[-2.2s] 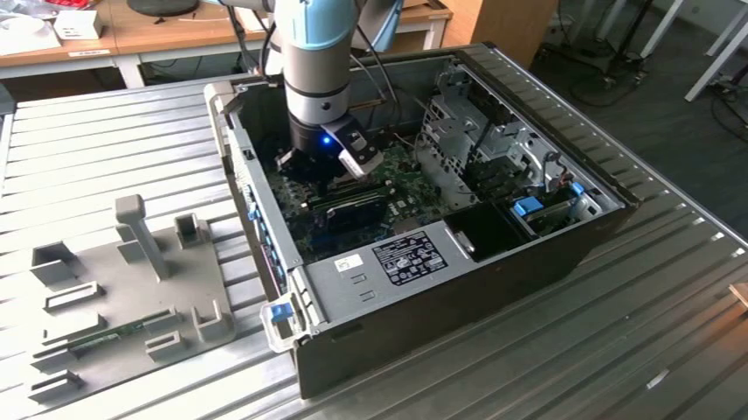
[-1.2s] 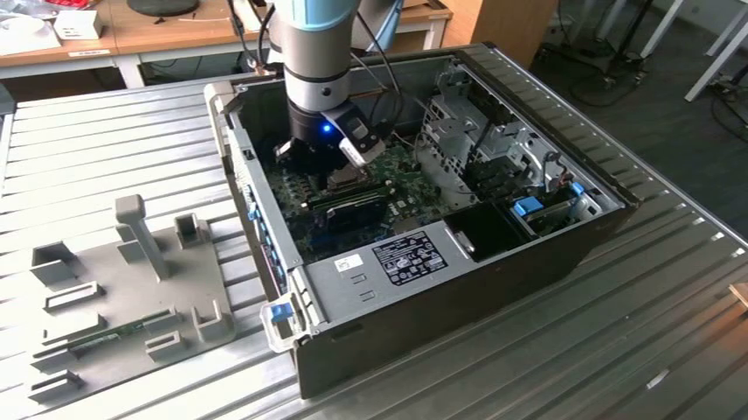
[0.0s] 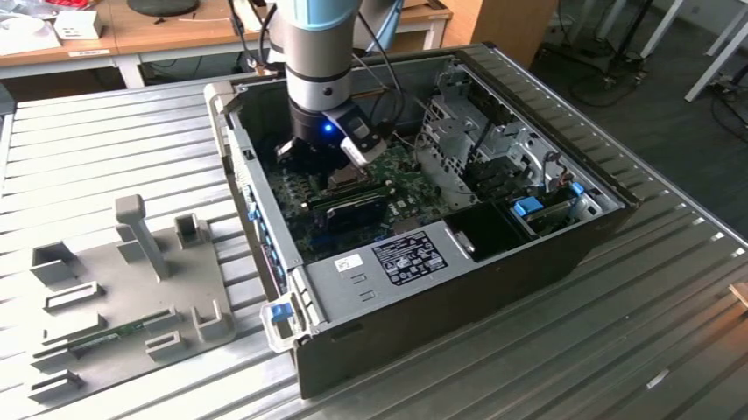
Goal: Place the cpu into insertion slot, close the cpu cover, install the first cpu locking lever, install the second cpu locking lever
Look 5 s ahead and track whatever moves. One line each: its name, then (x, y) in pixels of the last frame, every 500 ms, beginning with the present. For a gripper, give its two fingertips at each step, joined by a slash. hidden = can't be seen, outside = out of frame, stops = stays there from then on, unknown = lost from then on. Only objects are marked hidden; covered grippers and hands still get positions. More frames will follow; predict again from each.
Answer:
gripper: (324, 183)/(324, 183) (324, 183)/(324, 183) (324, 183)/(324, 183) (326, 183)/(326, 183) (331, 181)/(331, 181) (337, 178)/(337, 178) (337, 173)/(337, 173) (338, 170)/(338, 170) (345, 168)/(345, 168) stops

